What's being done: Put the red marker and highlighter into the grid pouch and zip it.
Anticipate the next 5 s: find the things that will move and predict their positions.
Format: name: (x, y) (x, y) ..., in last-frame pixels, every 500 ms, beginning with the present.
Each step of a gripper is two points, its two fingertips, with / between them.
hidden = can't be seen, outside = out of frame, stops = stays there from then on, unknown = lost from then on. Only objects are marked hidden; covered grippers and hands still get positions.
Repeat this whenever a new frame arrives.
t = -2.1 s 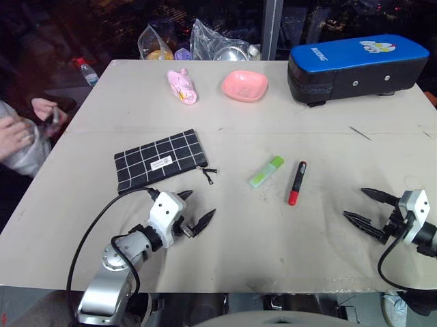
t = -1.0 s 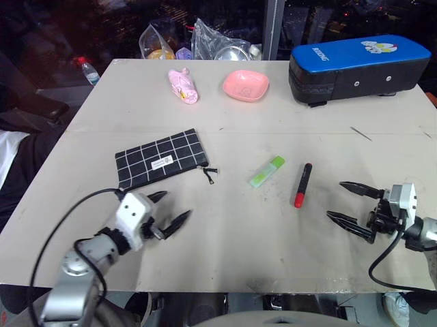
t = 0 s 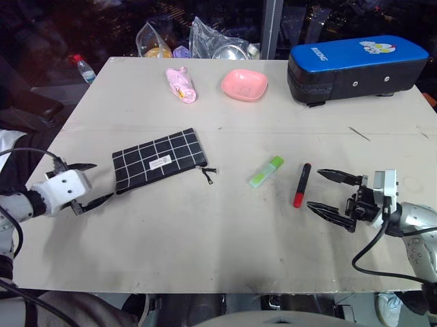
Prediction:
black grid zipper pouch: (160, 161) (171, 156) (183, 145) (194, 135) (201, 129) (210, 124) (218, 119) (239, 124) (247, 128) stops
left gripper: (97, 166)/(114, 193) (136, 154)/(152, 182) (157, 148)/(168, 168) (180, 145)/(184, 153) (186, 138)/(190, 145) (192, 130)/(195, 135) (197, 123)/(200, 126) (215, 131)/(217, 134) (223, 138)/(225, 140) stops
right gripper: (307, 203)/(317, 171) (305, 202)/(315, 170) (304, 197)/(317, 165) (303, 191)/(318, 161) (303, 187)/(320, 158) (305, 182)/(324, 156) (306, 176)/(327, 153) (289, 149)/(312, 134) (277, 130)/(295, 122) (277, 122)/(284, 118) (278, 123)/(282, 120)

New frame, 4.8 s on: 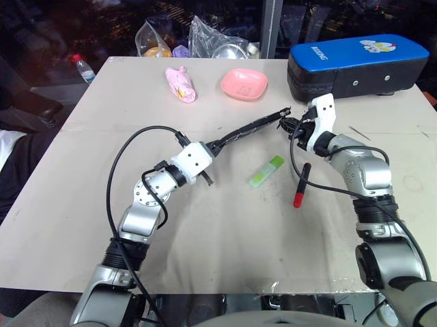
black grid zipper pouch: (247, 129) (247, 129) (247, 130) (243, 134) (241, 137) (240, 139) (242, 140) (247, 142) stops
left gripper: (224, 140)/(226, 143) (225, 140)/(227, 143) (226, 142)/(228, 144) (226, 146)/(228, 150) (225, 151)/(227, 154) (223, 154)/(226, 157) (225, 157)/(227, 160) (227, 157)/(230, 161) (229, 155)/(231, 158) stops
right gripper: (279, 121)/(283, 119) (276, 126)/(279, 122) (272, 129)/(276, 125) (274, 132)/(277, 128) (272, 139)/(273, 134) (266, 144)/(268, 140) (253, 149)/(254, 145) (238, 158)/(238, 155) (251, 157)/(258, 144) (266, 149)/(273, 138) (263, 147)/(270, 132)

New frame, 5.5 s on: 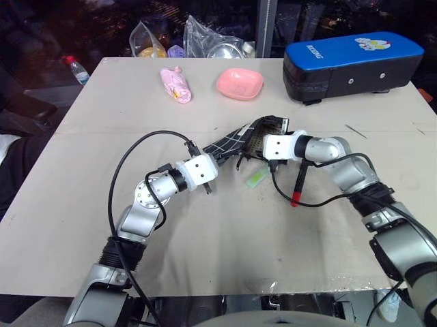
black grid zipper pouch: (247, 140) (248, 140) (248, 140) (248, 139) (250, 138) (251, 138) (253, 137) (254, 136) (249, 132) (242, 130) (238, 129)
red and black marker: (300, 185) (300, 185) (300, 185) (305, 181) (315, 153) (299, 145) (277, 143) (255, 141) (243, 138) (235, 135) (231, 134)
left gripper: (228, 152)/(231, 155) (226, 151)/(229, 155) (226, 152)/(229, 155) (227, 151)/(229, 155) (228, 151)/(231, 154) (230, 149)/(233, 153) (233, 147)/(235, 151) (235, 146)/(237, 149) (226, 144)/(229, 147) (217, 141)/(219, 145) (212, 140)/(214, 143)
right gripper: (255, 153)/(264, 123) (273, 158)/(294, 134) (284, 179)/(309, 167) (300, 186)/(311, 180) (313, 162)/(321, 156) (300, 153)/(308, 142) (281, 150)/(288, 133) (262, 147)/(268, 123) (265, 160)/(269, 130) (267, 174)/(265, 146) (273, 182)/(269, 159)

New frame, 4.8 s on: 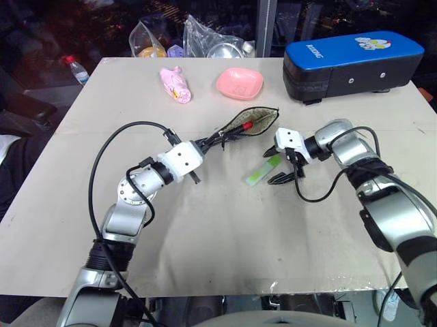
black grid zipper pouch: (237, 129) (242, 129) (249, 131) (254, 132) (259, 132) (261, 131) (264, 136) (267, 143) (267, 143) stops
red and black marker: (230, 134) (233, 134) (238, 134) hidden hidden (252, 134) (254, 135) hidden hidden hidden hidden
green highlighter: (264, 170) (268, 170) (283, 137) (283, 128) (276, 130) (262, 136) (258, 136) hidden hidden hidden hidden
left gripper: (211, 140)/(213, 143) (216, 141)/(218, 144) (224, 142)/(226, 146) (230, 142)/(232, 145) (235, 142)/(237, 145) (237, 143)/(239, 146) (240, 145)/(242, 149) (245, 153)/(247, 157) (247, 156)/(249, 159) (245, 155)/(247, 160) (232, 149)/(238, 162)
right gripper: (268, 182)/(263, 156) (278, 177)/(277, 163) (294, 145)/(295, 131) (292, 136)/(293, 122) (283, 135)/(283, 119) (268, 146)/(270, 117) (269, 162)/(278, 134) (250, 170)/(263, 158) (246, 164)/(251, 159) (261, 158)/(264, 155) (287, 157)/(296, 152)

